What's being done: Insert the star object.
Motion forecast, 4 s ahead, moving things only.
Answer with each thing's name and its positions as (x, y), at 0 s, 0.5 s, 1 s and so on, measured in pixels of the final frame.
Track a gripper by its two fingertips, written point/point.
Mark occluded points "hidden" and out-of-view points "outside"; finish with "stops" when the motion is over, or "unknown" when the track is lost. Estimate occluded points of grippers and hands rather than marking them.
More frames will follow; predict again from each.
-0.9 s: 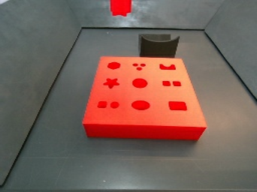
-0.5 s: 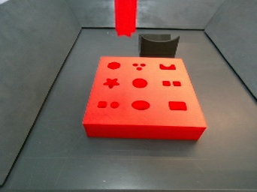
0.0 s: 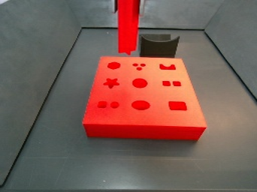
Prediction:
red star peg: (128, 25) (126, 34) (122, 44) (113, 58) (108, 62) (108, 65) (108, 68) (108, 76) (106, 83)
gripper: (139, 12)/(116, 10) (137, 29)/(118, 25) (130, 40)/(115, 35) (122, 54)/(107, 49) (116, 59)/(101, 53) (117, 60)/(103, 54) (117, 64)/(103, 58) (116, 72)/(103, 66) (114, 78)/(102, 72)

